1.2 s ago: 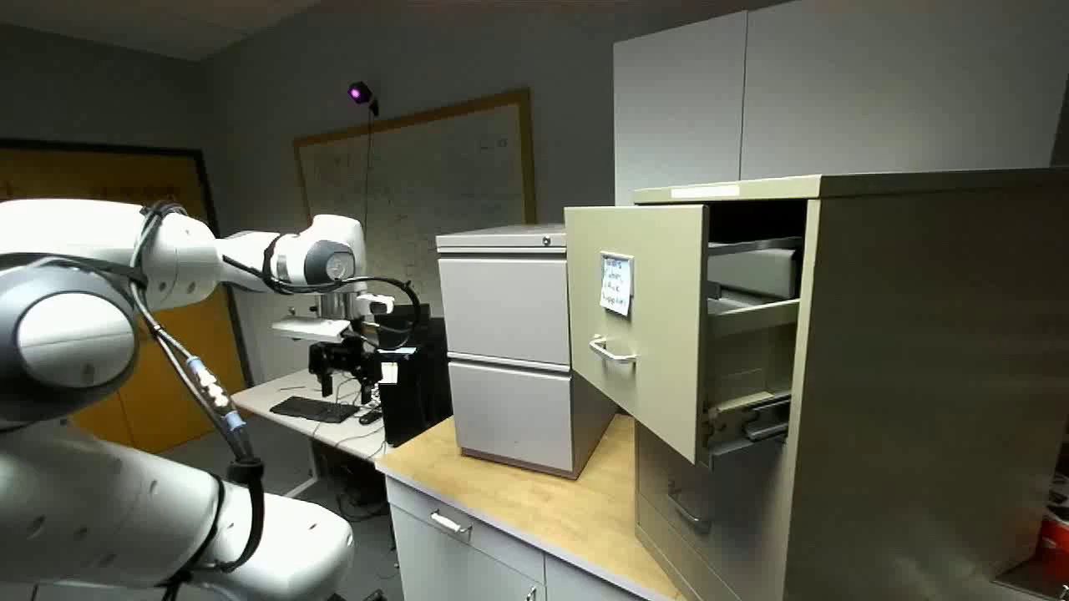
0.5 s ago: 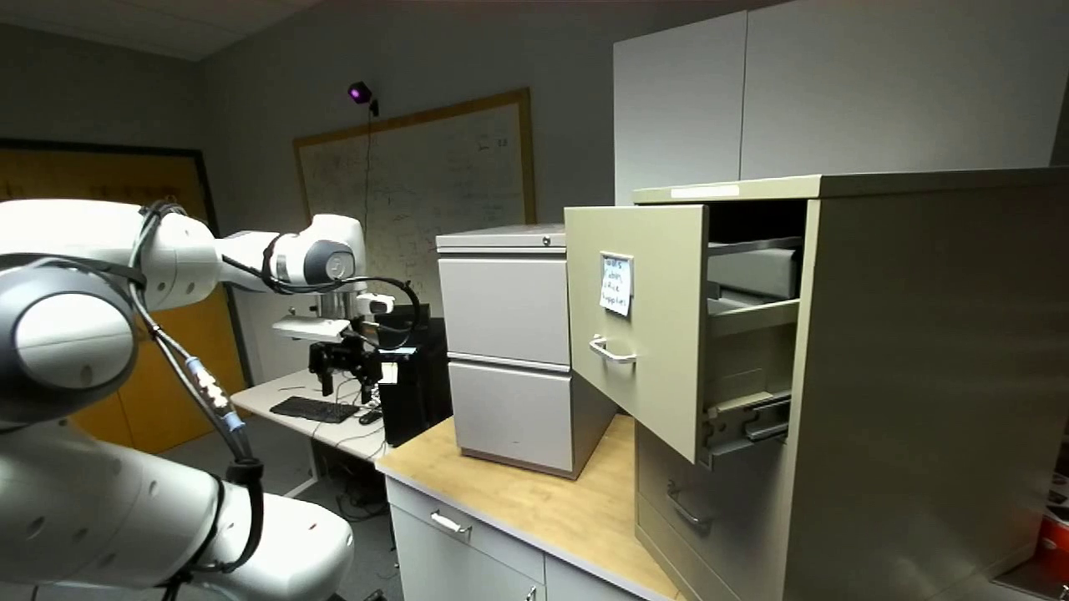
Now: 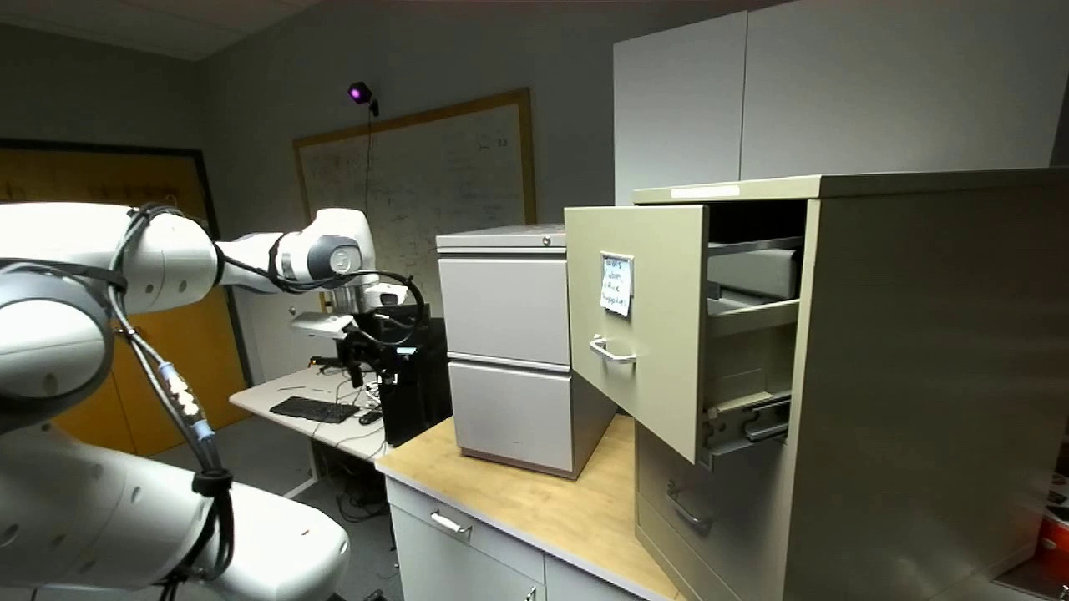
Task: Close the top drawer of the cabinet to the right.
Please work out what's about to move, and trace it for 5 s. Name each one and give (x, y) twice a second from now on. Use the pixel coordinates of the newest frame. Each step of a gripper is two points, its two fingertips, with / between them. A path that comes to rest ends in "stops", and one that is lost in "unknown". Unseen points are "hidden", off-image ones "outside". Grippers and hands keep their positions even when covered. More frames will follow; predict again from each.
beige filing cabinet drawer with paper label: (675, 322) (675, 322) (675, 322) (675, 322) (675, 322) (675, 322) (685, 321) (698, 315) (708, 312) stops
gripper: (387, 392)/(358, 384) (435, 379)/(423, 374) (480, 363)/(480, 363) (519, 345)/(519, 345) (561, 313)/(561, 312) (589, 298)/(589, 298) (598, 297)/(598, 296) (621, 294)/(621, 294) (634, 292)/(634, 292) stops

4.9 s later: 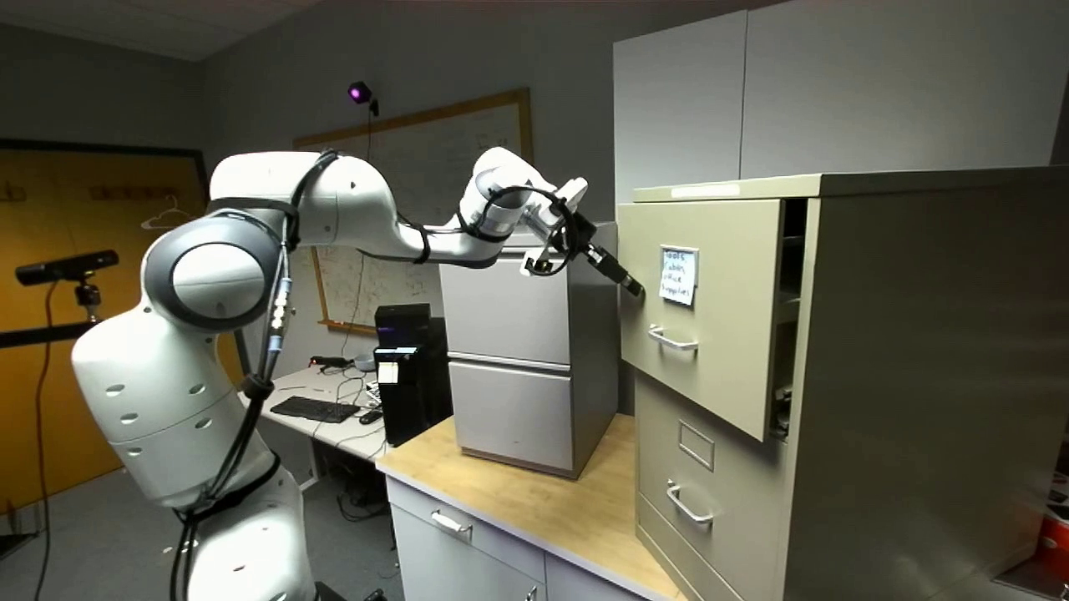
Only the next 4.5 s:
gripper: (640, 292)/(640, 292) (641, 293)/(641, 293) (642, 293)/(642, 292) (645, 292)/(645, 292) (648, 292)/(648, 292) (636, 285)/(636, 285) (594, 253)/(594, 253) (600, 254)/(600, 254) (628, 281)/(628, 281) (636, 289)/(636, 288)

